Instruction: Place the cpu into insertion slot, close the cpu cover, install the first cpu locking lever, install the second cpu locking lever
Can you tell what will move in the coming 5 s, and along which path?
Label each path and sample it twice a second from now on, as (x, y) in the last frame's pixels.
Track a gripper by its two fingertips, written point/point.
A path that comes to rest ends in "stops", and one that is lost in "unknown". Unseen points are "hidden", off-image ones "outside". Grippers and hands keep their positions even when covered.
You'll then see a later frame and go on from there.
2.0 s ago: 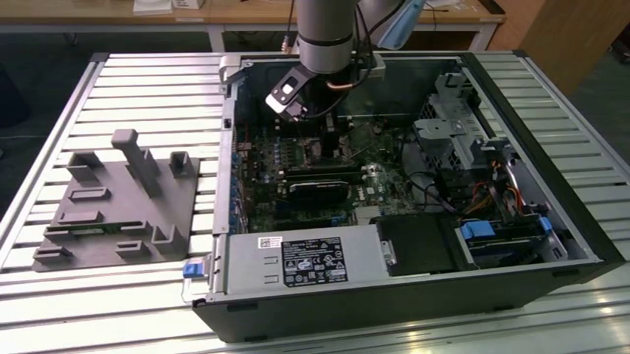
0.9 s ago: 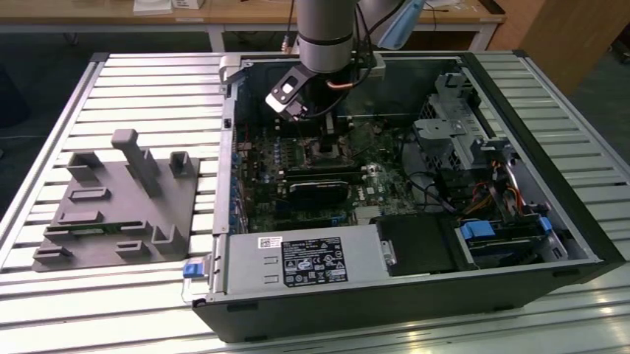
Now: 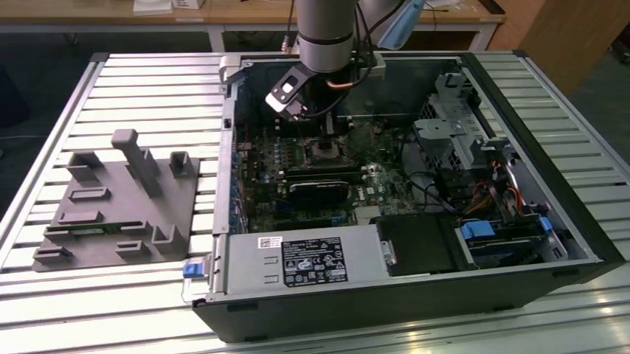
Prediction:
gripper: (326, 153)/(326, 153) (326, 153)/(326, 153) (327, 154)/(327, 154) (327, 155)/(327, 155) (327, 156)/(326, 155) (326, 156)/(326, 156) (327, 155)/(327, 155) (327, 152)/(327, 152) (327, 148)/(327, 148) (328, 142)/(328, 142) (329, 136)/(329, 136)

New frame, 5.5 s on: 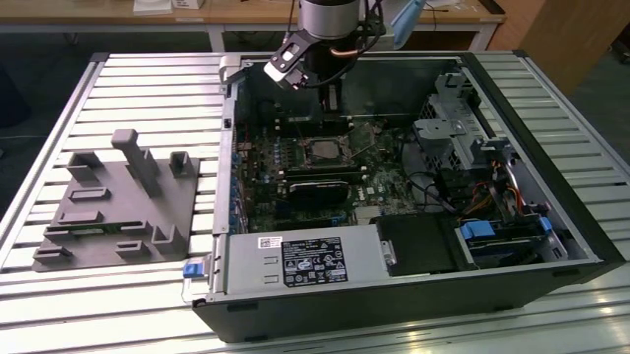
gripper: (329, 135)/(329, 135) (329, 134)/(329, 134) (329, 133)/(329, 133) (329, 133)/(329, 133) (332, 133)/(332, 133) (336, 133)/(336, 132) (339, 132)/(339, 132) (341, 132)/(341, 132) (344, 132)/(344, 132) (347, 132)/(347, 132) (351, 132)/(351, 131)

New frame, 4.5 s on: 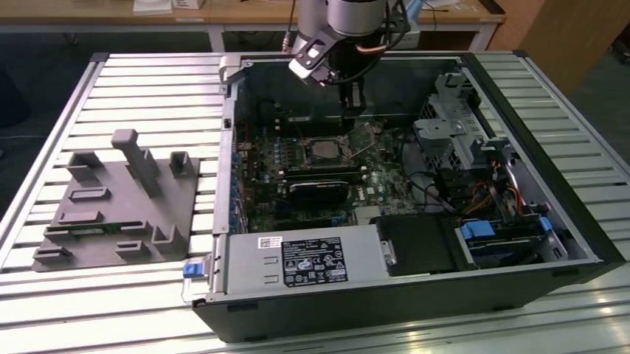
gripper: (347, 132)/(347, 132) (351, 132)/(351, 131) (358, 131)/(358, 131) (363, 131)/(363, 131) (368, 131)/(368, 130) (375, 130)/(375, 130) (382, 130)/(382, 130) (382, 133)/(382, 132) (382, 135)/(382, 135) stops

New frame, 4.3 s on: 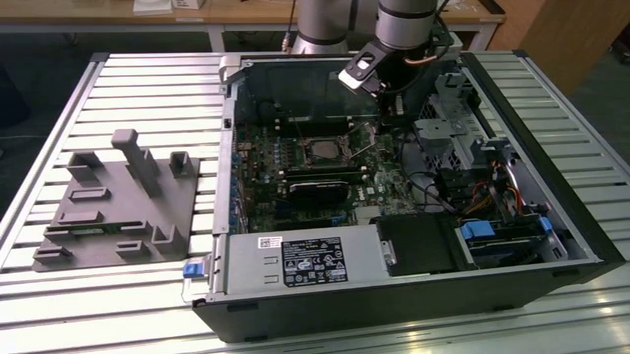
gripper: (383, 137)/(382, 137) (383, 139)/(383, 139) (383, 139)/(383, 139) (382, 140)/(382, 139) (377, 140)/(377, 140) (374, 140)/(374, 140) (374, 140)/(374, 140) (372, 140)/(371, 140) (368, 141)/(368, 140) (365, 141)/(365, 141) (361, 141)/(361, 141)

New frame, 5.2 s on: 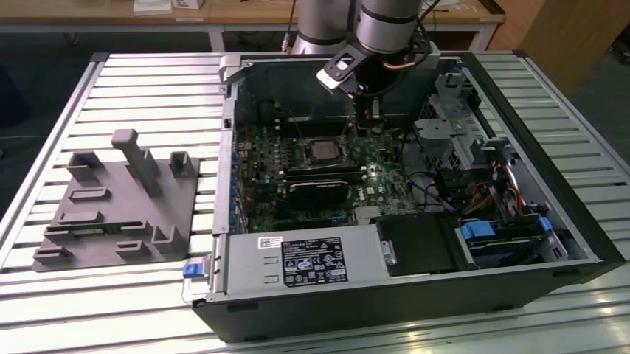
metal CPU socket cover: (348, 133) (343, 137) (337, 141) (331, 145) (326, 149) stops
gripper: (360, 141)/(359, 141) (355, 142)/(355, 141) (350, 142)/(350, 142) (345, 142)/(345, 142) (341, 142)/(340, 142) (336, 143)/(336, 142) (333, 143)/(333, 143) stops

